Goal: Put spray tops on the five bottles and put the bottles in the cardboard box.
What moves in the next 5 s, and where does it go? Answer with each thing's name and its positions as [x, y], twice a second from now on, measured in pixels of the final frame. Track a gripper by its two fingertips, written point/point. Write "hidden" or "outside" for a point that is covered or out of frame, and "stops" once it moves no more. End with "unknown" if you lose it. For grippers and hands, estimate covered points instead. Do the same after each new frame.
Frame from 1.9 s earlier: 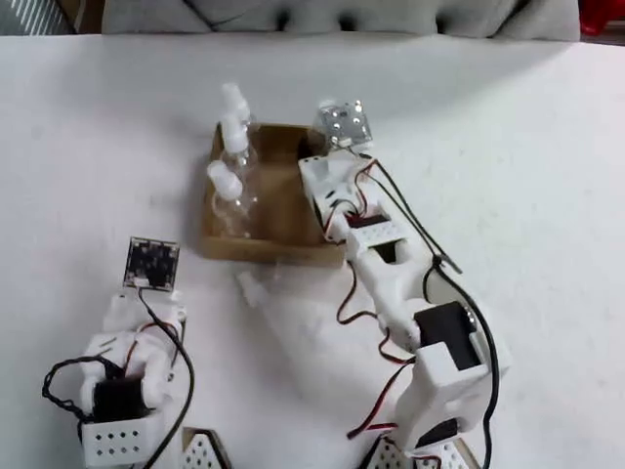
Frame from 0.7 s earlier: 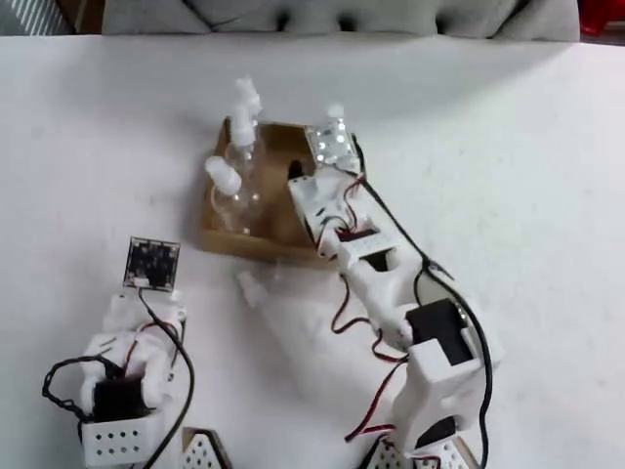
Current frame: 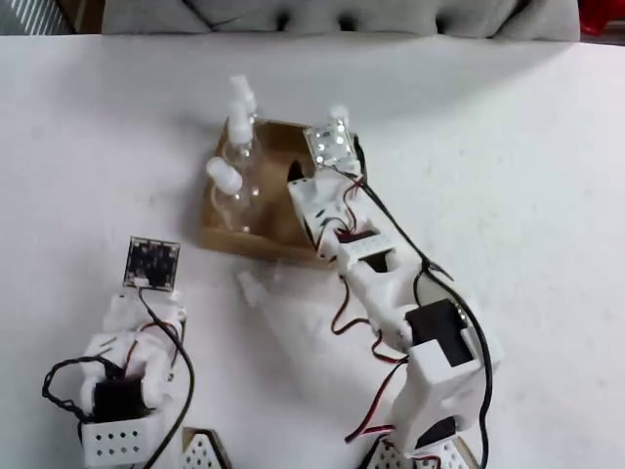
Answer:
right gripper: [295, 160]/[355, 136] [299, 163]/[360, 138] [302, 157]/[362, 138] [304, 152]/[368, 133] [306, 147]/[373, 128] [314, 150]/[386, 134] [331, 201]/[369, 187] [324, 240]/[338, 230] [299, 257]/[312, 248] [274, 273]/[285, 265] [259, 272]/[273, 263]

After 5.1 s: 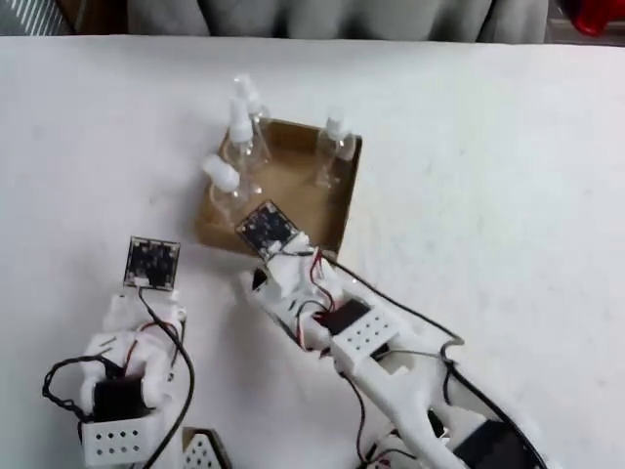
clear plastic bottle: hidden hidden [335, 304] [345, 301] [356, 299] [361, 297] [370, 298] [389, 299] [449, 297] hidden hidden
right gripper: [257, 271]/[271, 262] [284, 293]/[296, 284] [344, 299]/[359, 292] [387, 294]/[404, 292] [395, 284]/[417, 292] [386, 280]/[411, 295] [383, 279]/[411, 297] [396, 280]/[427, 292] [452, 277]/[486, 286] [510, 277]/[543, 294] [528, 278]/[560, 302]

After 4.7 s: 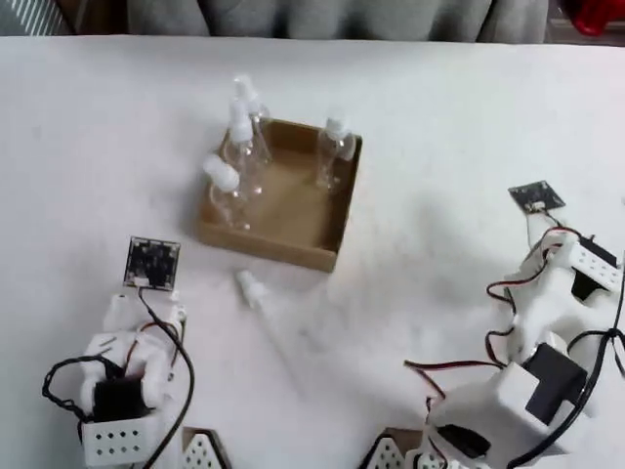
white spray top with tube: [265, 316] [265, 316] [265, 316] [265, 316] [265, 316] [265, 316] [265, 316] [264, 316] [262, 316] [258, 315] [251, 312]
left gripper: [156, 315]/[166, 316] [156, 315]/[166, 316] [156, 315]/[166, 316] [156, 315]/[166, 316] [156, 315]/[166, 316] [170, 305]/[180, 307] [187, 294]/[198, 296] [205, 289]/[223, 291] [225, 288]/[252, 288] [236, 287]/[267, 287] [233, 288]/[260, 288]
right gripper: [527, 278]/[560, 299] [529, 278]/[561, 304] [529, 278]/[560, 307] [528, 278]/[559, 306] [532, 278]/[559, 303] [530, 277]/[558, 299] [527, 274]/[556, 294] [520, 274]/[551, 291] [512, 274]/[544, 289] [502, 271]/[536, 285] [489, 266]/[526, 278]

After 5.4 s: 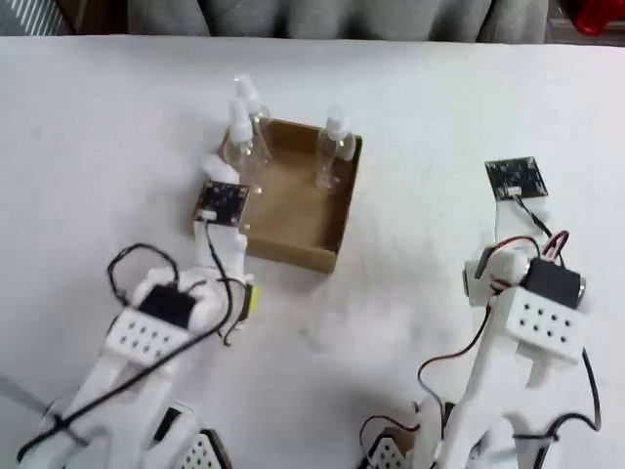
clear plastic bottle: hidden [433, 211] [372, 210] [319, 221] [299, 236] [293, 244] [296, 243] [299, 241] [299, 241] [298, 241] [302, 237]
white spray top with tube: [246, 309] [216, 257] [143, 217] [86, 160] [147, 87] [224, 72] [242, 85] [245, 98] [264, 132] [282, 182] [292, 196]
left gripper: [230, 288]/[254, 288] [198, 237]/[232, 237] [110, 193]/[156, 189] [36, 138]/[95, 119] [102, 61]/[165, 46] [189, 43]/[247, 37] [209, 58]/[260, 53] [212, 72]/[259, 65] [235, 108]/[278, 102] [260, 164]/[298, 160] [269, 179]/[312, 179]
right gripper: [478, 262]/[519, 272] [411, 217]/[458, 214] [345, 223]/[393, 205] [292, 228]/[345, 208] [272, 241]/[324, 218] [267, 248]/[317, 223] [270, 247]/[319, 222] [272, 244]/[321, 220] [272, 245]/[321, 220] [272, 245]/[320, 222] [276, 243]/[325, 219]

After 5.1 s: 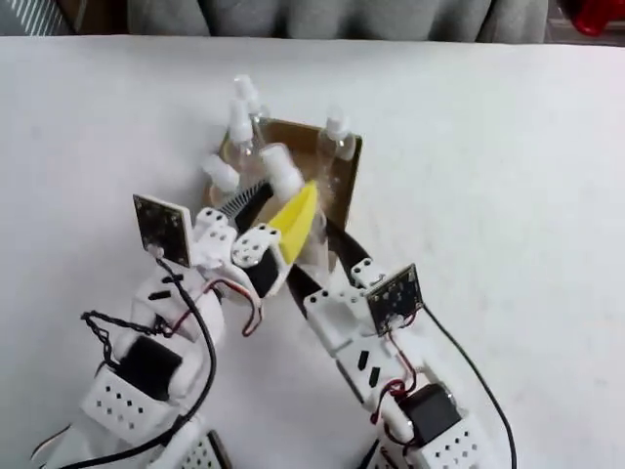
white spray top with tube: [293, 197] [300, 199] [300, 199] [300, 199] [300, 200] [304, 203] [306, 208] [297, 209] [298, 212] stops
left gripper: [270, 180]/[314, 181] [276, 178]/[338, 195] [246, 201]/[311, 224] [209, 190]/[218, 192] [226, 155]/[235, 157] [254, 135]/[262, 137] [268, 130]/[276, 132] [253, 90]/[262, 93] [280, 74]/[289, 76] [322, 131]/[330, 133] [316, 131]/[323, 134]

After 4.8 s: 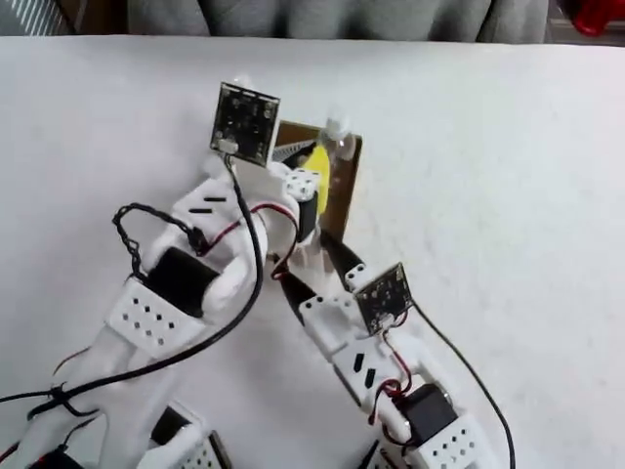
clear plastic bottle: [301, 248] [301, 246] [312, 236] [323, 209] [297, 181] [292, 215] [306, 193] [320, 171] [325, 174] [328, 183] [329, 190]
white spray top with tube: [300, 217] [300, 214] [312, 201] [331, 180] [307, 142] [317, 195] [330, 178] [343, 160] [344, 162] [342, 169] [339, 174]
left gripper: [315, 143]/[322, 146] [316, 114]/[324, 117] [267, 152]/[275, 156] [245, 220]/[252, 225] [291, 275]/[296, 281] [284, 266]/[293, 276] [218, 254]/[226, 259] [152, 242]/[160, 242] [140, 243]/[148, 242] [142, 247]/[151, 247] [144, 250]/[152, 250]
right gripper: [272, 253]/[321, 230] [272, 252]/[321, 229] [287, 239]/[337, 221] [298, 211]/[356, 190] [269, 182]/[334, 158] [268, 228]/[339, 206] [284, 201]/[349, 187] [301, 173]/[359, 168] [306, 176]/[360, 170] [308, 186]/[357, 177] [309, 193]/[354, 182]

